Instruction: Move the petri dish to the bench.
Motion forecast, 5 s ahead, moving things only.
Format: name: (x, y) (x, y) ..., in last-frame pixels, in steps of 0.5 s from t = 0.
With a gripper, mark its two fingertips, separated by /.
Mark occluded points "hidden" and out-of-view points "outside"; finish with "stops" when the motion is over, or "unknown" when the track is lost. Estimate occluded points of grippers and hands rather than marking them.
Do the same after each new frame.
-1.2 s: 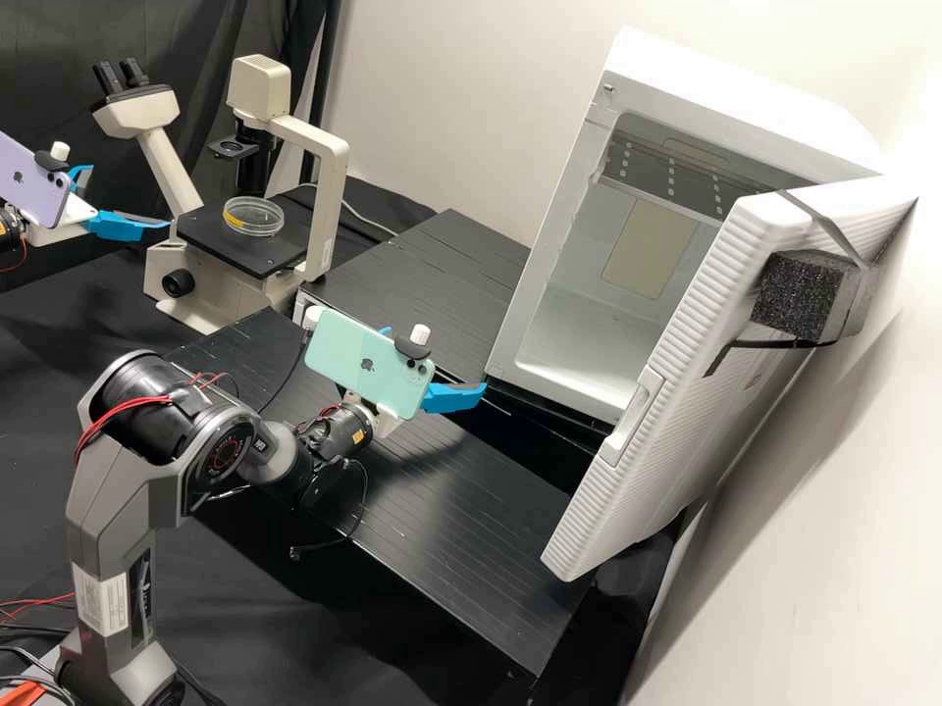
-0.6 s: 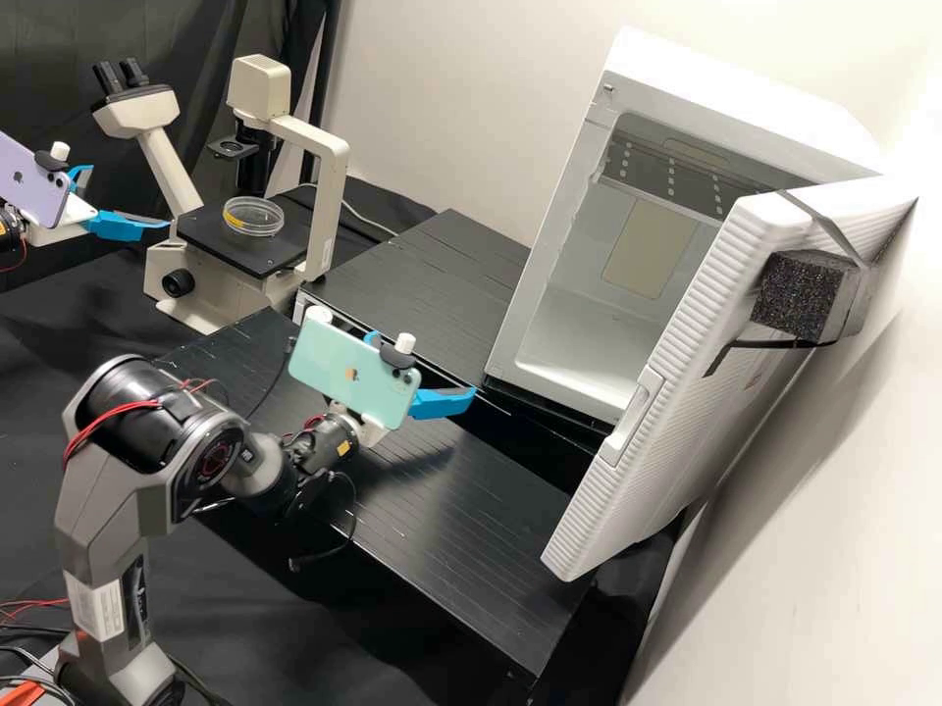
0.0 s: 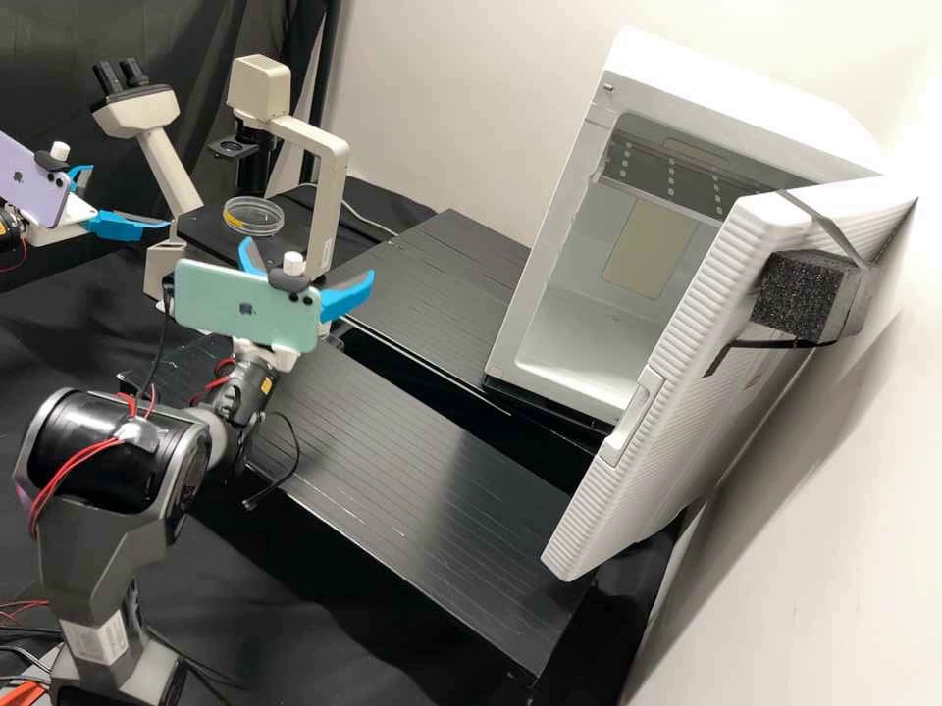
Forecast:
robot's right gripper: (375, 283)/(238, 244) (329, 217)/(188, 192) (304, 210)/(173, 199) (303, 199)/(179, 183) (307, 223)/(191, 195) (296, 224)/(180, 191) (302, 229)/(190, 195) (309, 236)/(200, 205) (290, 227)/(220, 209) stops

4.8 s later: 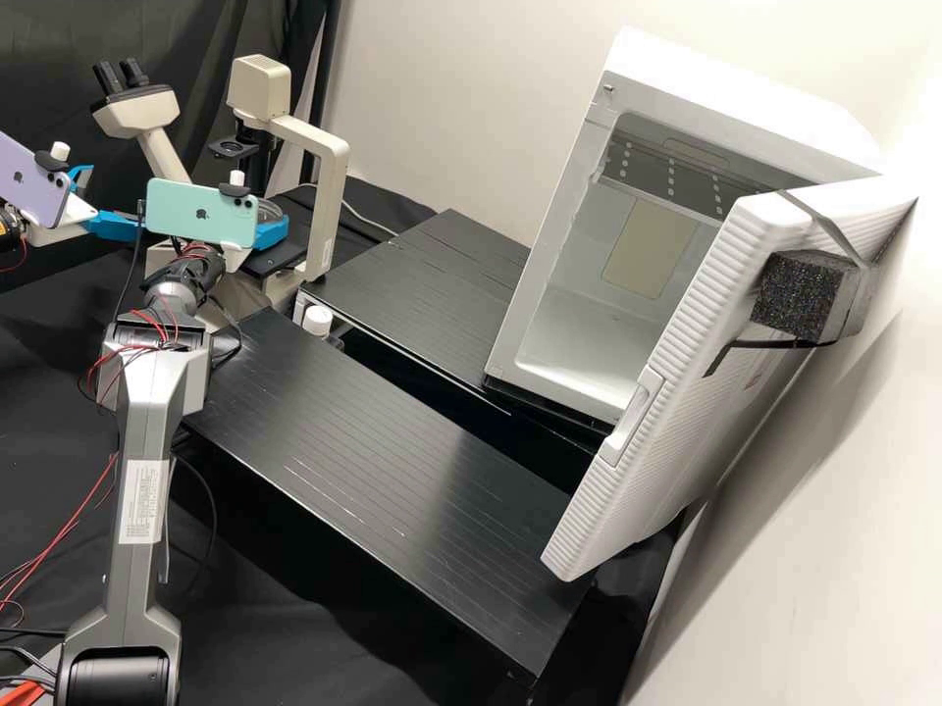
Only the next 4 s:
clear petri dish with yellow tape: (252, 218) (252, 218) (259, 224) (289, 247) (338, 299) (360, 346) (382, 392) (399, 430) (399, 432)
robot's right gripper: (285, 232)/(215, 214) (284, 231)/(214, 213) (293, 232)/(221, 214) (319, 244)/(242, 228) (384, 316)/(308, 290) (436, 438)/(368, 396) (435, 457)/(342, 402) (437, 464)/(330, 399) (447, 475)/(343, 399)

